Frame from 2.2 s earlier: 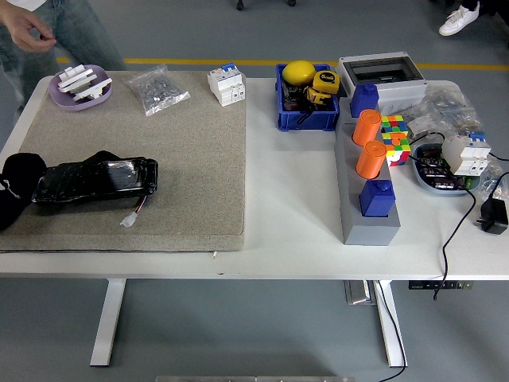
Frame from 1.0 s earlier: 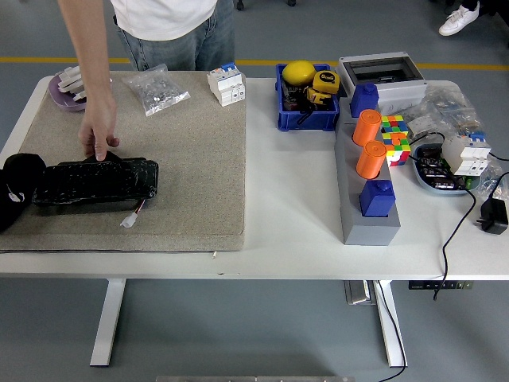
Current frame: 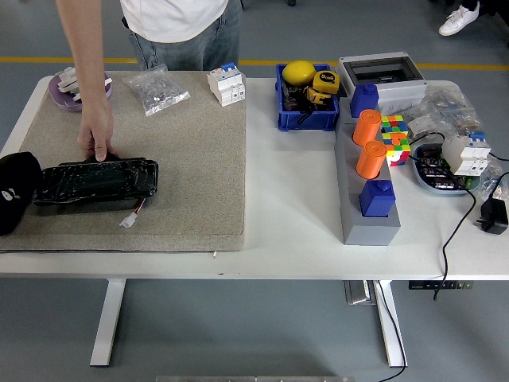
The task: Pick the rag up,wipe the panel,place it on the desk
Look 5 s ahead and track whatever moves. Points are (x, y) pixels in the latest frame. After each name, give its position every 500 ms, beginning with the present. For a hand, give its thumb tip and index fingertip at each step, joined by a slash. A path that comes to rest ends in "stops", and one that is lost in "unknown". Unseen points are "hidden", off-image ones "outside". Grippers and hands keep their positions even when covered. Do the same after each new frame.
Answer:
black rag: (8, 193) (0, 175) (25, 175) (44, 177) (73, 178) (105, 178) (131, 179) (134, 179) (113, 178) (79, 177) (40, 182)
white robot hand: outside outside (24, 177)/(33, 158) (42, 179)/(52, 160) (72, 179)/(83, 160) (103, 179)/(115, 161) (129, 181)/(143, 163) (132, 181)/(146, 163) (111, 180)/(123, 160) (76, 180)/(84, 160) (39, 183)/(45, 164)

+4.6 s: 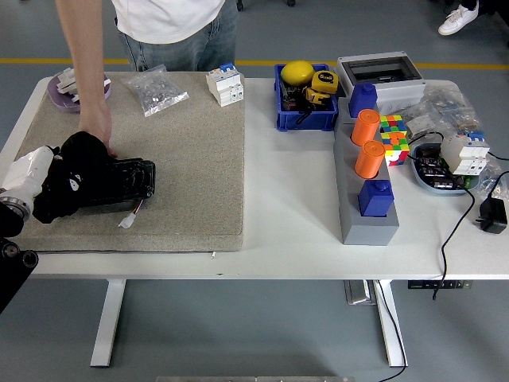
black rag: (72, 177) (32, 183) (27, 183) (59, 180) (98, 180) (128, 181) (130, 181) (103, 181) (64, 182) (28, 185) (20, 186)
white robot hand: (69, 180)/(76, 160) (31, 184)/(37, 165) (27, 184)/(34, 165) (59, 182)/(66, 163) (97, 183)/(107, 164) (127, 184)/(139, 165) (129, 185)/(140, 165) (102, 184)/(111, 163) (63, 185)/(69, 164) (28, 187)/(33, 167) (20, 187)/(26, 167)

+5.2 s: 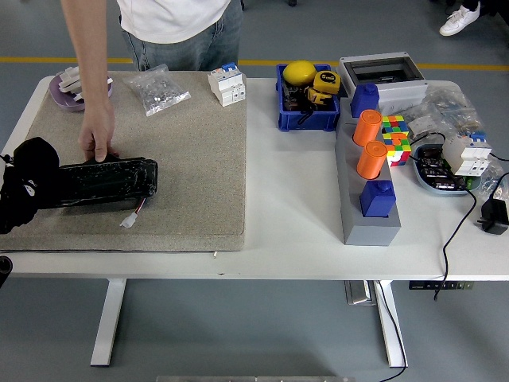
black rag: (23, 185) (59, 180) (107, 178) (137, 181) (126, 180) (90, 179) (48, 182) (14, 188) (2, 185) (2, 191) (6, 196)
white robot hand: (24, 186)/(29, 166) (58, 181)/(66, 162) (105, 181)/(115, 161) (135, 185)/(147, 165) (125, 183)/(136, 162) (90, 181)/(97, 161) (48, 184)/(52, 163) (15, 189)/(19, 169) (2, 185)/(7, 165) outside outside
human hand: (100, 161)/(118, 155) (99, 161)/(118, 156) (101, 160)/(117, 155) (101, 160)/(115, 155) (100, 160)/(115, 155) (99, 160)/(115, 155) (99, 161)/(118, 155) (100, 161)/(118, 155) (102, 125)/(116, 130) (103, 73)/(114, 92) outside

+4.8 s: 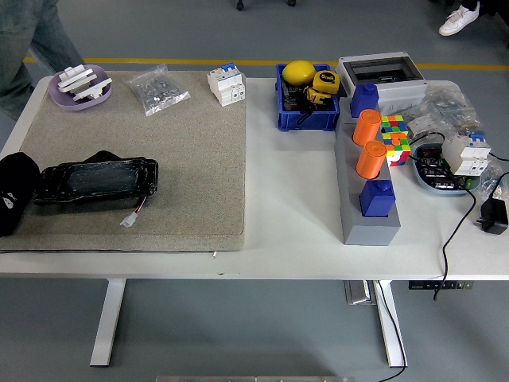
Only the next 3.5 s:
robot's left hand: (3, 193) (11, 200) (10, 195) (5, 186) outside outside outside outside

